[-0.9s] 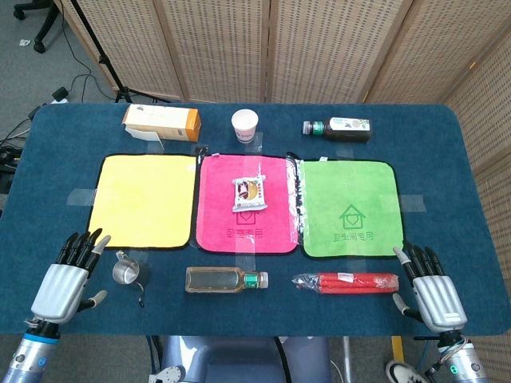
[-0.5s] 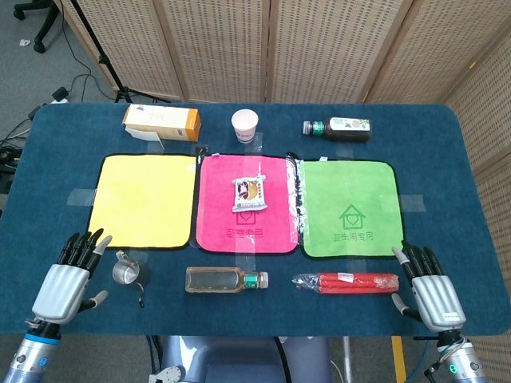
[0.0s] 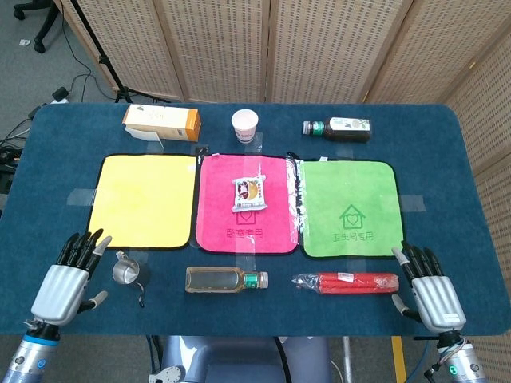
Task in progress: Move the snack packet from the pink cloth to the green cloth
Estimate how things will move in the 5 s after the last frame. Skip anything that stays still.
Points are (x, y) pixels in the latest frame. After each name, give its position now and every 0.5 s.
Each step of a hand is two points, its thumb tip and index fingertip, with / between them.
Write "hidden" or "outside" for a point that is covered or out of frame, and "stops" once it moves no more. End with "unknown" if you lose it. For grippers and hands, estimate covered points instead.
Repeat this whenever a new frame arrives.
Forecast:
white snack packet: (249, 194) (249, 194) (249, 194) (249, 194) (249, 194) (249, 194) (249, 194) (249, 194) (249, 194) (249, 194) (260, 194)
left robot hand: (106, 293)/(110, 238) (105, 292)/(109, 237) (105, 292)/(108, 236) (106, 291)/(109, 235) (107, 289)/(109, 233) (110, 289)/(114, 234) (113, 290)/(117, 235) (114, 291)/(120, 237) (117, 294)/(123, 239) stops
right robot hand: (393, 295)/(393, 249) (388, 282)/(385, 236) (368, 256)/(358, 214) (309, 216)/(293, 182) (260, 204)/(249, 182) (238, 207)/(232, 188) (232, 209)/(226, 192) (227, 211)/(220, 198) (227, 209)/(221, 195) (234, 208)/(232, 194) (245, 207)/(244, 193)

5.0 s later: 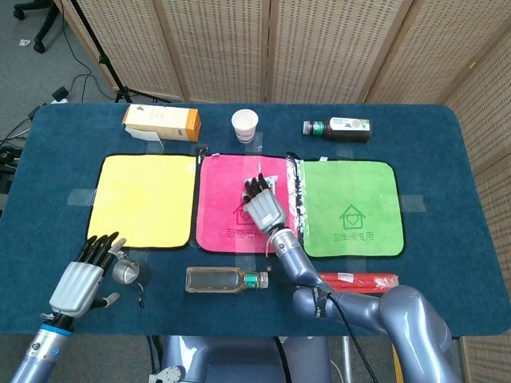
white snack packet: (260, 194) (275, 193) (282, 193) (295, 192) (312, 194) (328, 197) (335, 199) hidden hidden (336, 199) (336, 199)
left robot hand: (118, 294)/(125, 239) (119, 295)/(126, 240) (119, 295)/(126, 240) (119, 295)/(126, 240) (121, 296)/(128, 241) (121, 296)/(128, 241) (121, 296)/(128, 241) (119, 293)/(125, 238) (116, 290)/(120, 235) (112, 285)/(113, 230) (109, 283)/(109, 228)
right robot hand: (245, 207)/(244, 193) (260, 205)/(261, 191) (267, 204)/(267, 190) (277, 201)/(279, 188) (294, 199)/(296, 187) (311, 199)/(312, 187) (323, 201)/(321, 186) (319, 198)/(316, 178) (332, 210)/(327, 180) (372, 251)/(367, 205) (405, 286)/(410, 231)

